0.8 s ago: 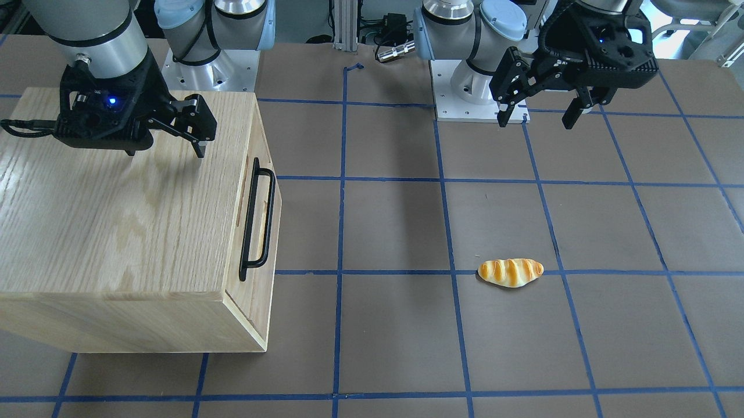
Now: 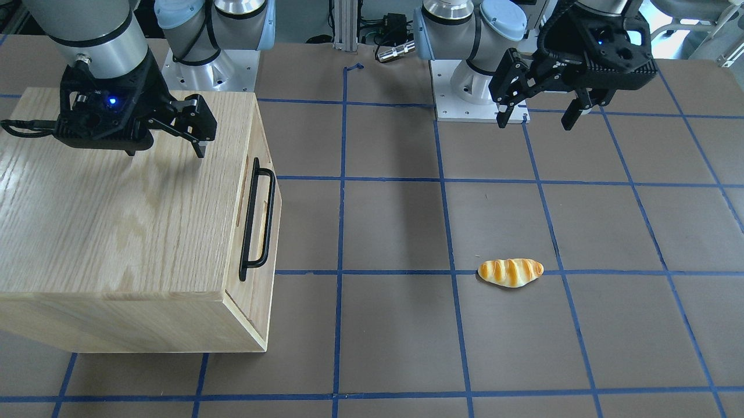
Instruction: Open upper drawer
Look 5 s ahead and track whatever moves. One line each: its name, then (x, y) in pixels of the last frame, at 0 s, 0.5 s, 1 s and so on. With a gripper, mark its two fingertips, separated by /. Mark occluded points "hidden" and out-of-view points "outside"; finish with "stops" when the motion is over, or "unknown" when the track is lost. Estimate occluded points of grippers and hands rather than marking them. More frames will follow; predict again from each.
robot's left gripper: (562, 126)/(503, 125) (546, 133)/(488, 133) (458, 168)/(402, 169) (367, 198)/(314, 200) (325, 218)/(273, 221) (316, 220)/(263, 223) (314, 222)/(261, 225) (312, 223)/(260, 225) (315, 224)/(263, 222) (318, 226)/(266, 222) (329, 229)/(276, 224)

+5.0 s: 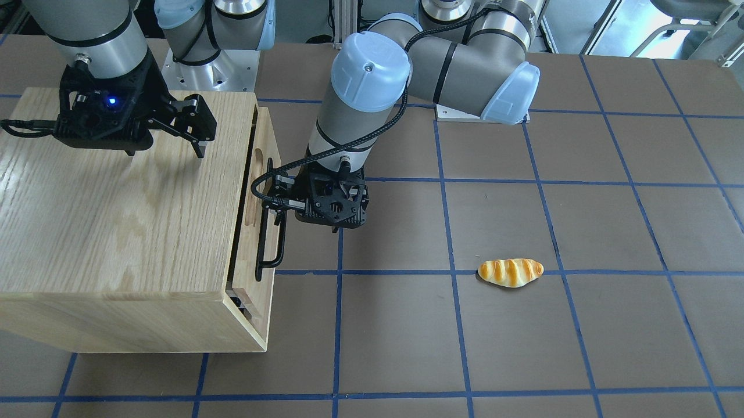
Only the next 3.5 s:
wooden drawer with black handle: (233, 212) (251, 212) (268, 212) (279, 212) (288, 212) stops
robot's left gripper: (330, 229)/(278, 224) (351, 233)/(299, 227) (368, 231)/(317, 224) (385, 225)/(334, 216) (399, 224)/(348, 215) (407, 223)/(356, 212) (470, 187)/(415, 179) (540, 156)/(478, 154)

